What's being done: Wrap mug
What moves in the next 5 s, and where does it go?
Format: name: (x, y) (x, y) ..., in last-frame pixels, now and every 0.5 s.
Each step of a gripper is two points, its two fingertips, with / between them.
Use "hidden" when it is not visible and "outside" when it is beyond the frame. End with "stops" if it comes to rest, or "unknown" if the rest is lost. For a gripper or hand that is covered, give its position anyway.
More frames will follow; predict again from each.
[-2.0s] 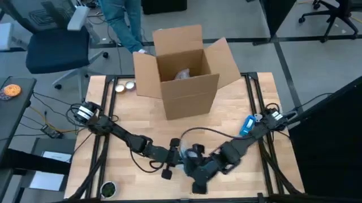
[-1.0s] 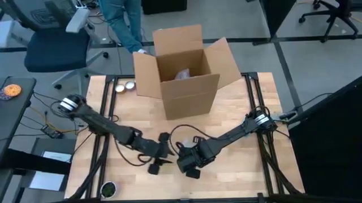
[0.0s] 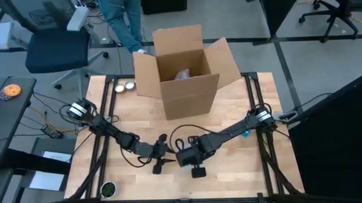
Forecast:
left gripper: (176, 153)/(176, 161) (178, 152)/(178, 160) (179, 151)/(178, 158) (179, 151)/(179, 157) (180, 150)/(180, 156) (184, 153)/(183, 159) (183, 153)/(182, 160) (175, 150)/(174, 157) (177, 150)/(176, 156) (175, 151)/(173, 158) (177, 149)/(175, 155)

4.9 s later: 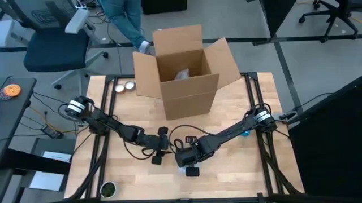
left gripper: (176, 147)/(175, 153) (179, 158)/(176, 165) (182, 158)/(175, 169) (182, 157)/(177, 168) (183, 156)/(177, 167) (180, 155)/(175, 164) stops

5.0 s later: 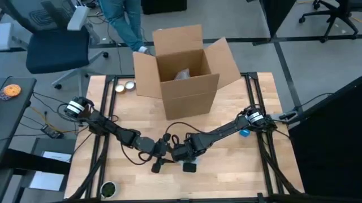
left gripper: (179, 156)/(177, 162) (179, 156)/(177, 162) (180, 156)/(178, 163) (181, 158)/(179, 164) (180, 157)/(177, 164) (172, 158)/(169, 164) (170, 161)/(167, 168) stops

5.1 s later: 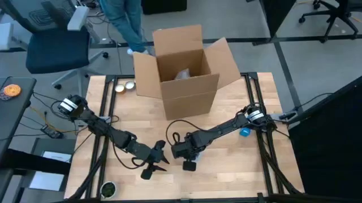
bubble-wrapped blue mug: (191, 153) (194, 151) (196, 149) (196, 148) hidden hidden (170, 144) (161, 109) (170, 52) (184, 34) (175, 64)
left gripper: (170, 164)/(167, 171) (170, 164)/(167, 171) (170, 164)/(167, 171) (169, 164)/(167, 171) (169, 165)/(166, 173) (168, 167)/(165, 174) (166, 167)/(163, 174) (167, 159)/(165, 166) (171, 151)/(169, 159) stops
right gripper: (190, 148)/(189, 157) (193, 145)/(192, 155) (196, 143)/(194, 156) (197, 144)/(195, 157) (194, 145)/(194, 156) (192, 145)/(192, 155) (179, 143)/(180, 153) (161, 106)/(162, 116) (172, 50)/(168, 60) (188, 34)/(180, 41) (177, 62)/(173, 70)

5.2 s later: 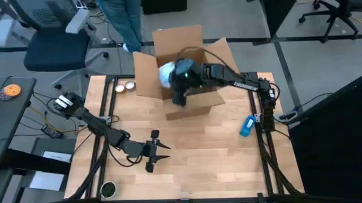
bubble-wrapped blue mug: (170, 74) (183, 83) (178, 81) (182, 84) (183, 83) (183, 82) (185, 82) (186, 83) (186, 83) hidden hidden
left gripper: (171, 149)/(170, 156) (172, 147)/(171, 155) (172, 147)/(171, 155) (172, 147)/(171, 155) (172, 148)/(171, 156) (162, 151)/(161, 159) (153, 151)/(151, 159) (148, 143)/(146, 151) (140, 114)/(142, 122) (131, 94)/(134, 102) (123, 81)/(127, 89)
right gripper: (173, 71)/(169, 81) (186, 77)/(181, 85) (182, 76)/(176, 84) (183, 78)/(177, 85) (185, 77)/(175, 86) (186, 70)/(175, 82) (193, 71)/(187, 83) (203, 87)/(201, 99) (205, 104)/(201, 112) (206, 95)/(201, 101) (203, 85)/(198, 91)

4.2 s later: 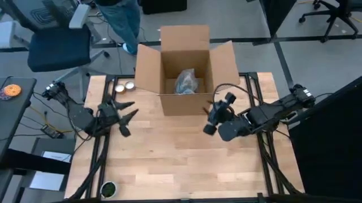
bubble-wrapped blue mug: (186, 83) hidden hidden hidden hidden (195, 90) (195, 90) (195, 90) hidden hidden hidden
cardboard box: (186, 72) (186, 72) (186, 72) (188, 74) (193, 78) (197, 82) (198, 85) (199, 91) (200, 94) (206, 98) (206, 98)
left gripper: (135, 102)/(139, 109) (128, 89)/(131, 97) (120, 76)/(123, 85) (121, 65)/(124, 73) (134, 57)/(137, 64) (149, 50)/(151, 54) (165, 49)/(165, 52) (177, 60)/(175, 65) (180, 79)/(178, 85) (185, 92)/(181, 99) (191, 93)/(189, 99)
right gripper: (208, 101)/(203, 108) (205, 91)/(200, 97) (202, 81)/(197, 87) (204, 77)/(199, 83) (213, 83)/(209, 89) (217, 87)/(213, 94) (216, 88)/(212, 95) (215, 87)/(212, 94) (212, 85)/(208, 91) (208, 85)/(205, 91) (207, 85)/(204, 91)

